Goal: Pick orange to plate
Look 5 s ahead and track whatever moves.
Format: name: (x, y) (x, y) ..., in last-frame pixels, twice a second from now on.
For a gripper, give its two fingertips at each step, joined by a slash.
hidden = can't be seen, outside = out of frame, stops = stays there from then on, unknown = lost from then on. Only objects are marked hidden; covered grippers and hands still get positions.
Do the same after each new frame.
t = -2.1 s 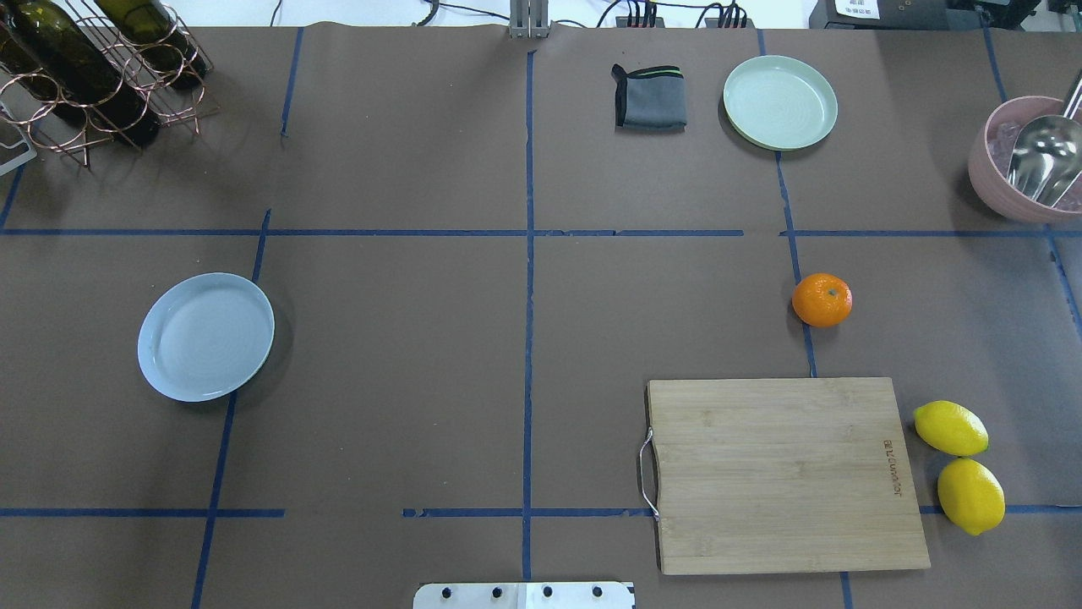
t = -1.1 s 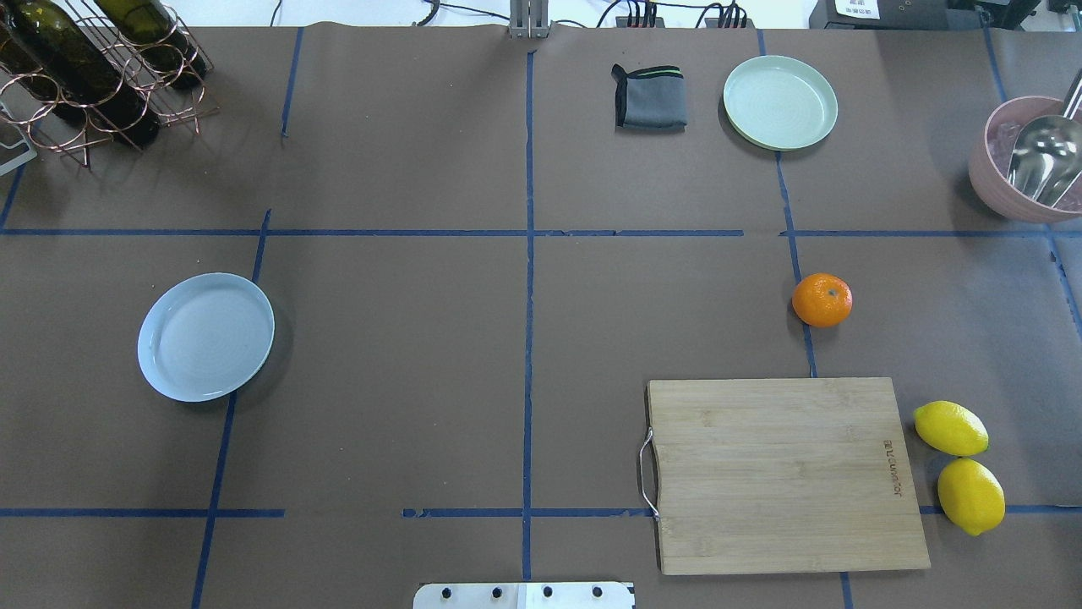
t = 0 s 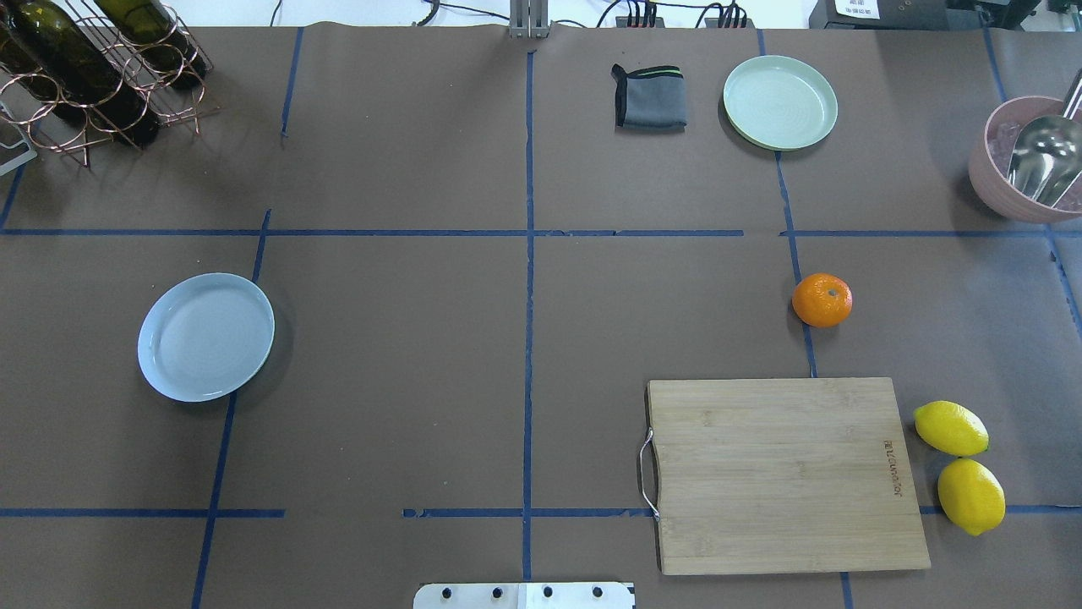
light blue plate: (206, 337) (206, 337) (206, 337) (206, 337) (208, 336) (236, 325) (319, 295) (475, 272) (526, 296) (535, 307) (535, 307)
robot's left gripper: outside (16, 267)/(61, 277) (86, 308)/(124, 310) (130, 330)/(165, 330) (146, 332)/(170, 331) (169, 325)/(171, 325) (262, 275)/(263, 275) (416, 247)/(418, 247) (474, 290)/(475, 290) (475, 295)/(479, 296) (427, 266)/(476, 276)

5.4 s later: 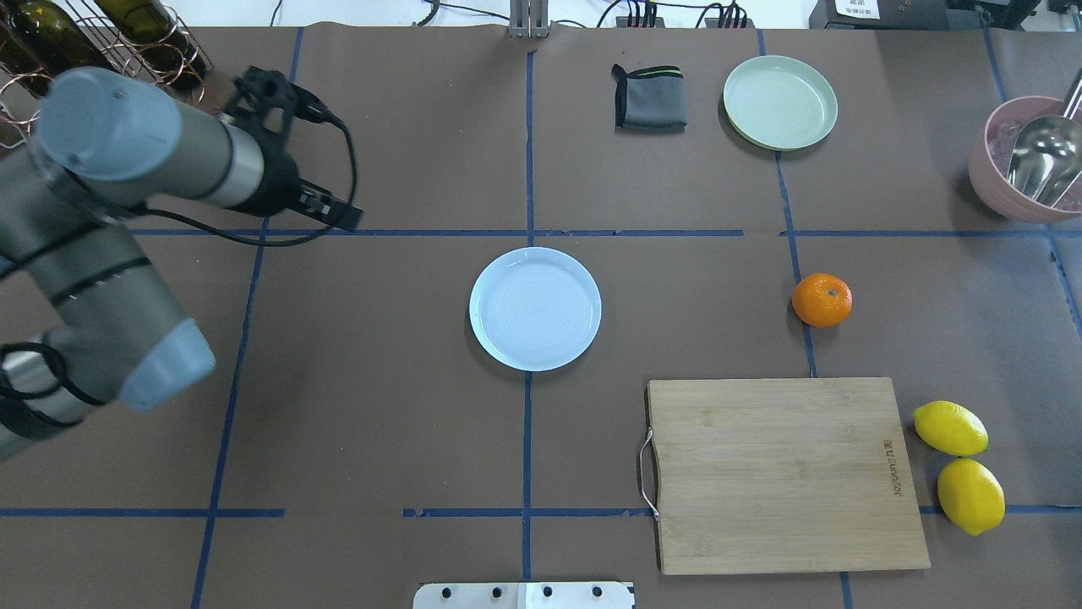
orange: (822, 299) (822, 299) (822, 299) (822, 299) (822, 299) (822, 299) (822, 299) (822, 299) (783, 286) (682, 283) (559, 285)
robot's left gripper: (300, 189)/(357, 218) outside/(50, 147) outside outside stops
robot's right gripper: outside outside outside (921, 239)/(984, 220) (834, 273)/(894, 258) (805, 293)/(864, 279) (797, 300)/(856, 286) (788, 305)/(844, 291) (767, 295)/(815, 284) (635, 269)/(688, 268) (524, 278)/(578, 283)

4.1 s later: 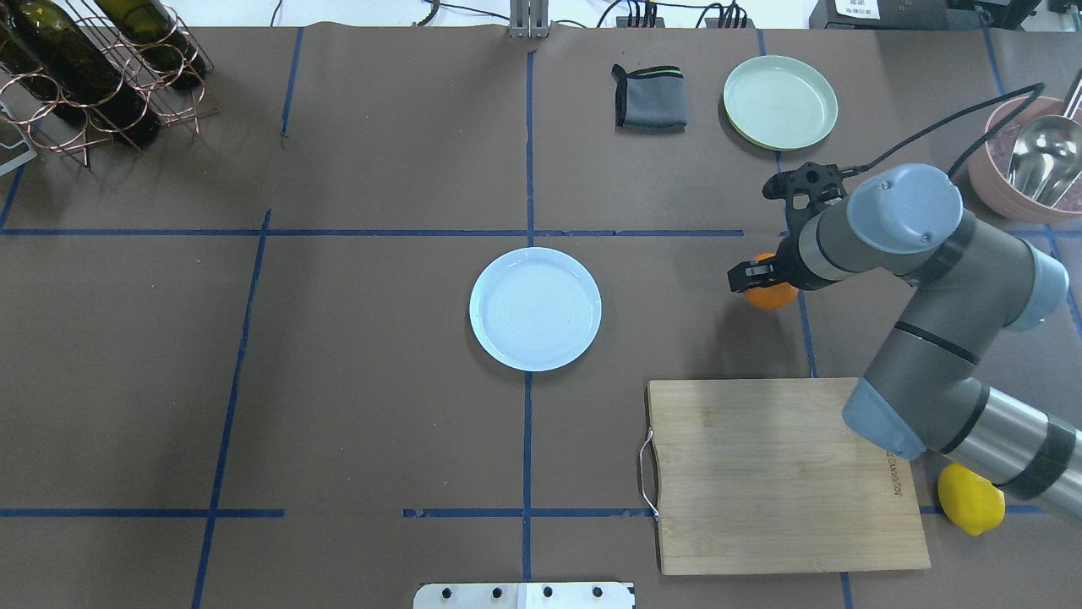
orange: (769, 281) (646, 283) (530, 287) (529, 302) stops
robot's right gripper: (738, 285)/(787, 277) (601, 270)/(655, 271) (502, 284)/(554, 290) (511, 301)/(561, 305) (513, 300)/(565, 303) (502, 287)/(565, 290) (595, 222)/(663, 217) (836, 176)/(905, 150) outside outside outside

